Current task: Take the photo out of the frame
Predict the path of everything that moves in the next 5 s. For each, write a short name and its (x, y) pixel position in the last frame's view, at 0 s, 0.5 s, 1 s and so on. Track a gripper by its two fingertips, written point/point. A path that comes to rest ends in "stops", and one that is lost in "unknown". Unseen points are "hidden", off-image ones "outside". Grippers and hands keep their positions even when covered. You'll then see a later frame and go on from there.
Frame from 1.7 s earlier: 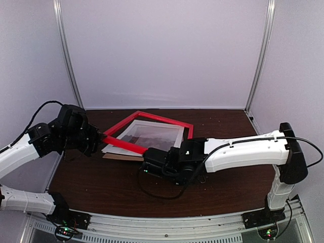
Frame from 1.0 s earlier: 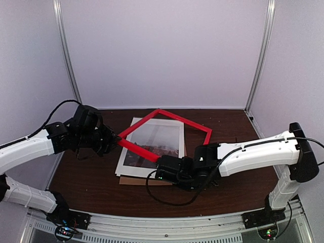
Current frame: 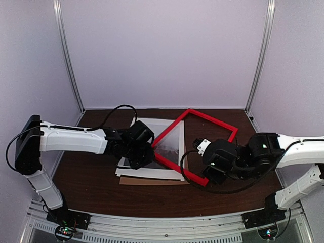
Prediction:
red picture frame: (194, 143) (193, 144) (193, 144) (193, 144) (194, 144) (197, 143) (201, 141) (206, 139) (211, 138) (215, 137) (215, 137)
red-handled screwdriver: (238, 150) (238, 150) (238, 150) (238, 150) (240, 151) (242, 152) (242, 152) (243, 152) (245, 154) stops
robot's left gripper: (152, 161)/(152, 161) (157, 158)/(157, 158) (113, 157)/(126, 156) (93, 155)/(106, 154) (91, 155)/(104, 155) (98, 163)/(112, 161) (109, 169)/(120, 167) (113, 170)/(122, 168) (116, 169)/(123, 168) stops
robot's right gripper: (204, 170)/(216, 156) (204, 169)/(217, 157) (184, 171)/(195, 162) (171, 170)/(179, 164) (177, 171)/(179, 169) (180, 168)/(182, 166) (188, 161)/(190, 159) (185, 162)/(187, 160) (192, 157)/(194, 156) (188, 153)/(195, 148) (163, 160)/(163, 160)

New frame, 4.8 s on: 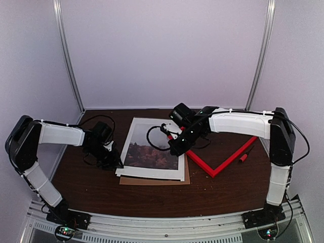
red picture frame: (215, 137) (215, 137) (215, 137) (216, 136) (217, 136) (220, 136) (220, 136) (220, 136) (222, 137) stops
white mat with clear pane: (153, 148) (153, 148) (155, 148) (156, 147) (157, 146) (163, 145) (164, 145) (166, 144) (173, 144) (179, 145) (185, 147)
robot's left gripper: (116, 169)/(123, 167) (117, 170)/(123, 167) (118, 170)/(124, 167) (119, 167)/(124, 164) (123, 161)/(127, 158) (128, 158)/(131, 155) (133, 160)/(136, 157) (138, 159)/(138, 159) (146, 159)/(146, 159) (163, 158)/(163, 158) (160, 163)/(164, 161)
robot's right gripper: (172, 154)/(173, 153) (160, 170)/(160, 170) (159, 170)/(159, 170) (159, 169)/(159, 169) (157, 170)/(157, 170) (157, 170)/(157, 170) (157, 169)/(157, 169) (163, 166)/(163, 166) (174, 142)/(176, 141) (187, 135)/(188, 135) (190, 139)/(192, 139)

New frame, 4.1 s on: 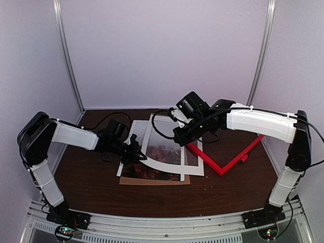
white mat with clear pane: (174, 144) (180, 145) (186, 147) (192, 149) stops
red-handled screwdriver: (247, 155) (248, 157) (250, 158) (252, 159) (252, 159) (252, 159) (252, 159) (252, 159) hidden hidden hidden
robot's left gripper: (147, 159)/(147, 159) (164, 158)/(164, 158) (158, 162)/(163, 160) (121, 154)/(131, 154) (88, 167)/(101, 166) (95, 180)/(107, 176) (106, 181)/(115, 176) (114, 173)/(121, 168) (120, 170)/(126, 166) (121, 167)/(126, 163) (124, 167)/(127, 164)
robot's right gripper: (176, 140)/(177, 140) (187, 136)/(189, 135) (190, 140)/(192, 139) (189, 141)/(191, 140) (178, 148)/(179, 147) (166, 156)/(173, 152) (157, 162)/(164, 158) (151, 169)/(156, 167) (152, 171)/(157, 169) stops

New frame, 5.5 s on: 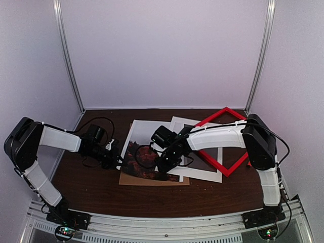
autumn forest photo: (154, 149) (142, 139) (130, 126) (139, 114) (156, 138) (153, 170) (153, 172) (151, 175) (153, 178) stops
robot's left gripper: (127, 165)/(127, 165) (118, 149)/(118, 149) (116, 126)/(116, 126) (137, 100)/(137, 100) (132, 139)/(132, 139) (125, 180)/(125, 180) (122, 189)/(122, 189) (120, 195)/(120, 195) (123, 200)/(123, 200) (116, 200)/(123, 197) (103, 181)/(120, 179)
robot's right gripper: (160, 170)/(164, 168) (170, 146)/(183, 140) (188, 137)/(208, 129) (199, 133)/(219, 127) (208, 123)/(229, 120) (206, 125)/(227, 122) (206, 128)/(226, 126) (205, 132)/(225, 129) (205, 134)/(225, 131) (205, 134)/(225, 131) (207, 132)/(227, 129)

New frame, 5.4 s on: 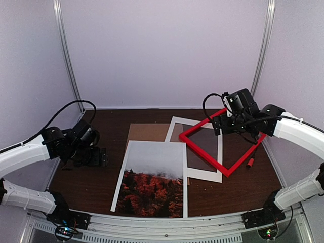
robot's left gripper: (88, 161)/(108, 160) (73, 144)/(93, 145) (66, 141)/(84, 143) (69, 140)/(86, 141) (75, 140)/(91, 142) stops
robot's right gripper: (214, 124)/(234, 120) (226, 119)/(246, 114) (241, 122)/(260, 120) (243, 132)/(261, 131) (241, 132)/(259, 131) (240, 132)/(257, 131) stops

